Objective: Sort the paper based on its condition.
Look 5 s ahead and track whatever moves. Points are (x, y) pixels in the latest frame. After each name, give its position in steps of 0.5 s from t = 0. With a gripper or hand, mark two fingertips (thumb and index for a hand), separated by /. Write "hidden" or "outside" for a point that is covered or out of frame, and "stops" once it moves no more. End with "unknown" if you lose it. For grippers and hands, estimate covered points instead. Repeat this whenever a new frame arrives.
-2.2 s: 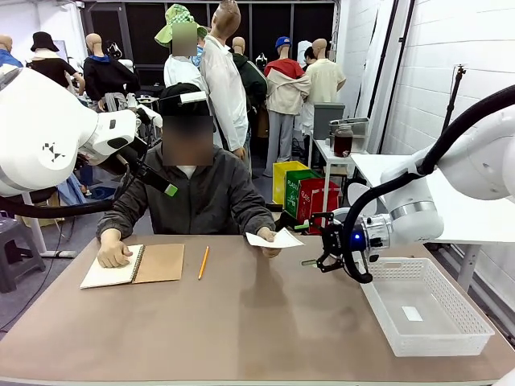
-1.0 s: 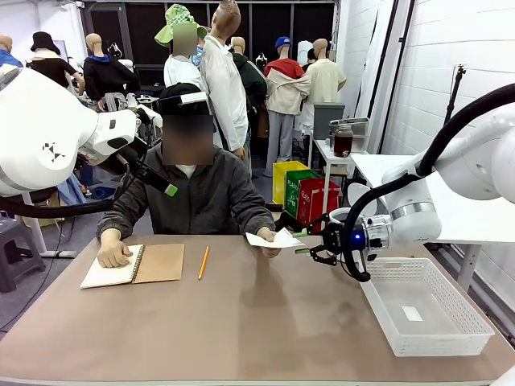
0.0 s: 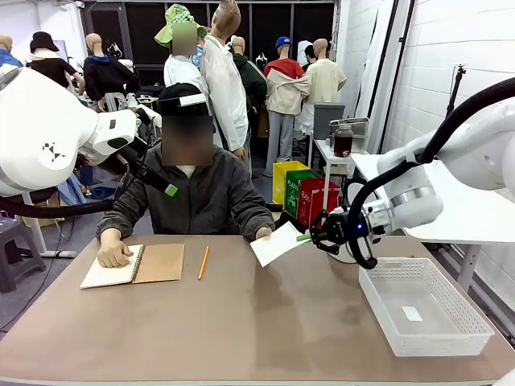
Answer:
white sheet of notebook paper: (280, 244) (330, 236) (369, 253) (391, 267) (397, 289) (400, 300) (403, 305) (407, 308) (410, 312) stops
orange pencil: (204, 263) (204, 263) (189, 250) (160, 236) (112, 239) (103, 250) stops
hand on the left: (132, 254)/(128, 262) (131, 254)/(128, 262) (138, 245)/(141, 253) (150, 235)/(150, 245) (122, 249)/(123, 258) (119, 264)/(120, 270) (122, 267)/(122, 274) stops
hand on the right: (267, 236)/(271, 243) (218, 250)/(207, 254) (190, 241)/(184, 250) (162, 229)/(162, 241) (142, 244)/(135, 259) (138, 249)/(130, 270) stops
robot's right gripper: (298, 241)/(298, 241) (336, 221)/(336, 220) (382, 241)/(381, 241) (412, 262)/(412, 262) (417, 283)/(417, 283) (414, 297)/(414, 297) (421, 306)/(418, 305) (441, 307)/(417, 303) (457, 287)/(418, 283) (453, 277)/(414, 273) (454, 279)/(415, 275)

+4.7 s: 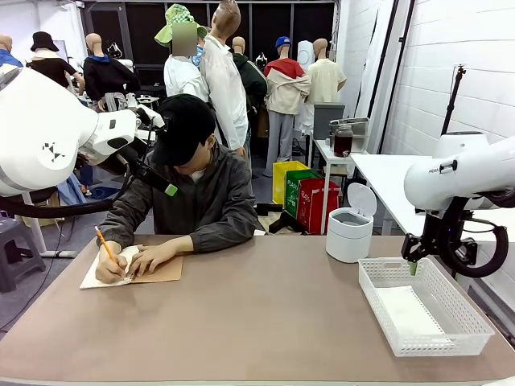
orange pencil: (109, 253) (104, 253) (103, 255) (103, 255) (103, 255) (102, 255) (100, 256) (99, 256) (98, 255) (92, 255) (93, 257)
hand on the left: (122, 268)/(122, 275) (117, 266)/(118, 274) (116, 267)/(118, 275) (117, 268)/(118, 276) (117, 268)/(118, 276) (115, 268)/(117, 276) (114, 268)/(115, 277) (113, 268)/(114, 277) (112, 268)/(113, 277) (107, 266)/(108, 274) (108, 268)/(109, 276)
robot's right gripper: (454, 279)/(415, 275) (452, 278)/(413, 274) (399, 245)/(364, 239) (367, 222)/(339, 229) (355, 219)/(332, 229) (353, 213)/(331, 225) (347, 187)/(326, 206) (338, 184)/(318, 201) (335, 198)/(319, 214) stops

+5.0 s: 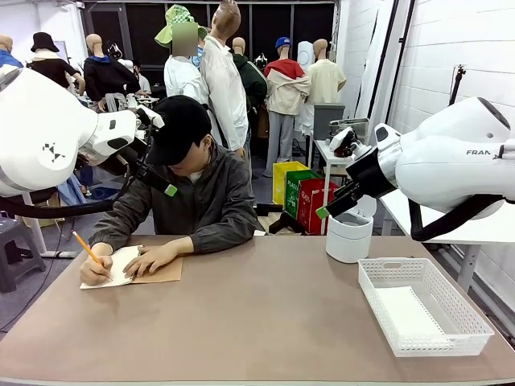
hand on the left: (108, 268)/(109, 276) (109, 269)/(109, 277) (108, 269)/(109, 277) (108, 268)/(108, 276) (107, 268)/(108, 276) (106, 268)/(107, 276) (103, 269)/(104, 277) (99, 269)/(101, 277) stops

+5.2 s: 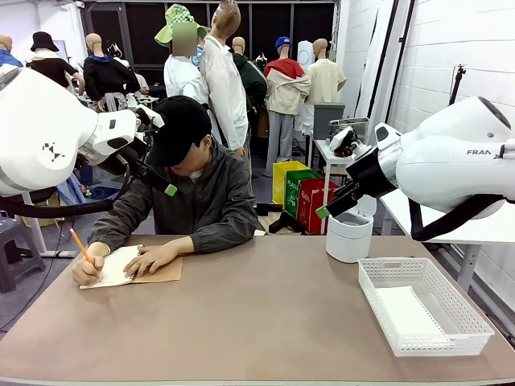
orange pencil: (85, 255) (84, 256) (80, 257) (79, 256) (79, 255) (79, 255) (78, 254) (79, 254) (77, 255) stops
hand on the left: (98, 269)/(98, 277) (96, 269)/(97, 277) (93, 269)/(93, 277) (92, 269)/(92, 277) (91, 269)/(91, 277) (91, 269)/(90, 277) (90, 269)/(89, 277) stops

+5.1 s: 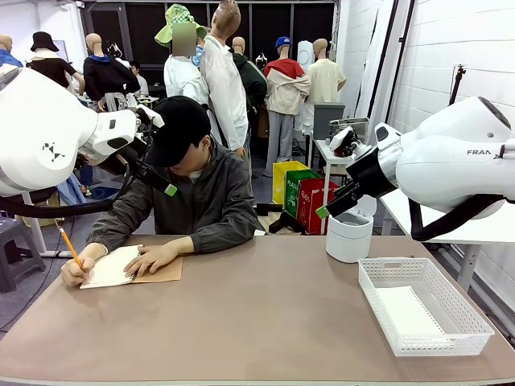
white sheet of notebook paper: (113, 266) (113, 266) (113, 266) (113, 266) (113, 266) (113, 266) (112, 266) (112, 266) (113, 263) (122, 251) (136, 234)
orange pencil: (75, 256) (73, 256) (74, 255) (84, 261) (119, 253) (174, 252) (188, 259) (201, 267) (207, 270) stops
hand on the left: (86, 270)/(86, 278) (85, 270)/(85, 279) (84, 270)/(83, 279) (80, 270)/(74, 277) (119, 257)/(114, 268) (117, 258)/(101, 265) (120, 264)/(106, 270) (124, 270)/(110, 275) (129, 265)/(125, 275) (144, 248)/(139, 260) (159, 225)/(158, 235)
hand on the right: (138, 249)/(124, 271) (138, 249)/(124, 271) (138, 249)/(124, 271) (138, 249)/(124, 271) (138, 242)/(139, 255) (168, 244)/(167, 253) (162, 247)/(159, 258) (156, 250)/(151, 263) (146, 259)/(140, 277) stops

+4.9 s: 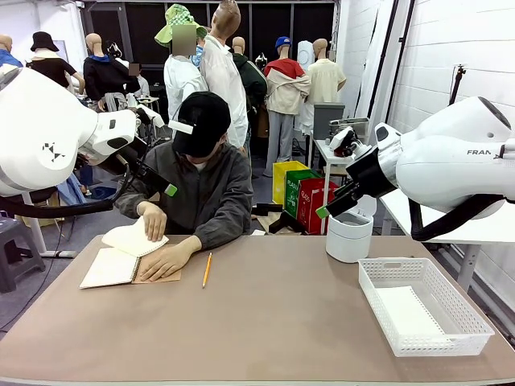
white sheet of notebook paper: (135, 237) (141, 223) (148, 209) (149, 214) (158, 220) (170, 222) (179, 224) (177, 216) stops
hand on the left: (161, 229)/(159, 240) (153, 210)/(154, 217) (145, 190)/(149, 194) (152, 203)/(157, 206) (163, 214)/(169, 216) (170, 216)/(175, 219) (170, 213)/(168, 220) (169, 210)/(171, 219) (170, 214)/(174, 208) (171, 214)/(177, 207) (173, 217)/(182, 214)
hand on the right: (146, 260)/(140, 276) (148, 255)/(143, 270) (149, 251)/(145, 265) (164, 232)/(154, 241) (175, 220)/(162, 228) (177, 216)/(167, 224) (172, 215)/(167, 219) (176, 204)/(167, 217) (178, 205)/(169, 217) (178, 212)/(172, 218) (179, 211)/(170, 219)

